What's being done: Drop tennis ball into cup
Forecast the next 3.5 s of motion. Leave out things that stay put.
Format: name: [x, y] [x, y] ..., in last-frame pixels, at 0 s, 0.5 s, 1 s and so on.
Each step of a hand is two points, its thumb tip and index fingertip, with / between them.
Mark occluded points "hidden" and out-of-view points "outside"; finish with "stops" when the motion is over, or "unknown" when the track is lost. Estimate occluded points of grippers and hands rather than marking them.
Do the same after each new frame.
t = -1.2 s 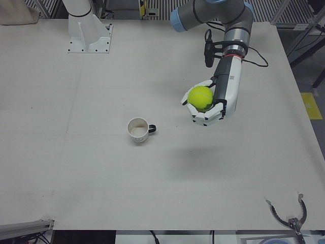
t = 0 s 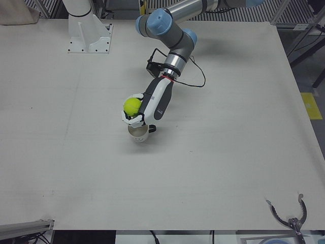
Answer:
yellow tennis ball: [133, 107] [133, 110] [132, 111] [130, 111] [128, 110] [129, 111] [132, 118] [136, 125]
robot hand: [124, 105]/[122, 112] [123, 108]/[122, 115] [121, 108]/[121, 122] [119, 107]/[119, 133] [117, 106]/[118, 140] [117, 106]/[116, 134] [116, 105]/[120, 139] [115, 103]/[123, 144]

